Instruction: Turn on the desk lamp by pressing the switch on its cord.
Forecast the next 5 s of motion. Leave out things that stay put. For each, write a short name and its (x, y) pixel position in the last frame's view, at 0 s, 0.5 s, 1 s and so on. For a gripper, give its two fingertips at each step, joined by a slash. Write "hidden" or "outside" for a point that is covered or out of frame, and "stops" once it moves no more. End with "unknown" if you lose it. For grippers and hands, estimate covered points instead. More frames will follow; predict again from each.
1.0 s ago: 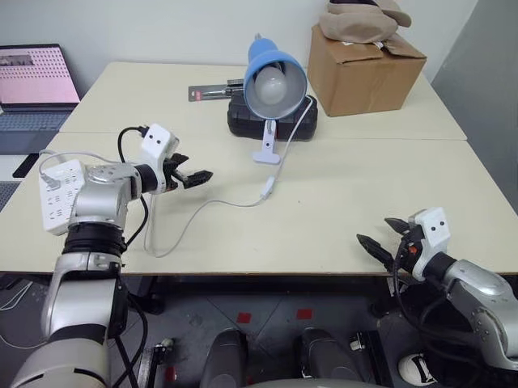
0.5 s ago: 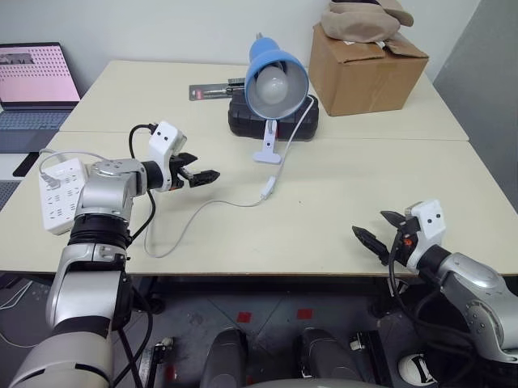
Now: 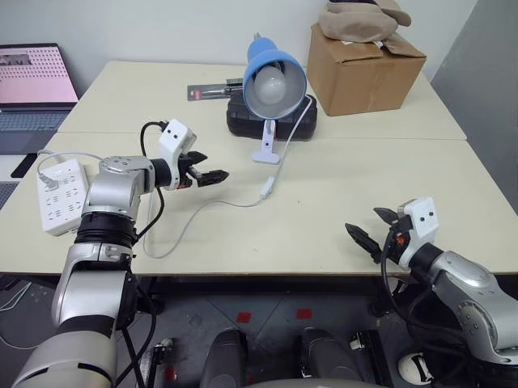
white inline cord switch: (267, 188) (267, 188) (267, 188) hidden (289, 198) (296, 202) (295, 203) (295, 202) (295, 201) (295, 201) (285, 193)
left gripper: (208, 157)/(229, 174) (274, 161)/(294, 179) (266, 172)/(281, 183) (270, 175)/(275, 179) (302, 179)/(305, 183) (311, 180)/(313, 183) (310, 179)/(313, 183) (310, 179)/(312, 183) (309, 178)/(312, 181) (309, 178)/(312, 181) (295, 173)/(298, 176)
right gripper: (345, 224)/(373, 209) (316, 228)/(342, 209) (316, 234)/(343, 216) (316, 232)/(344, 215) (311, 218)/(329, 214) (298, 197)/(302, 196) (292, 197)/(296, 195) (291, 199)/(295, 196) (291, 199)/(295, 197) (291, 202)/(295, 200) (316, 221)/(321, 219)

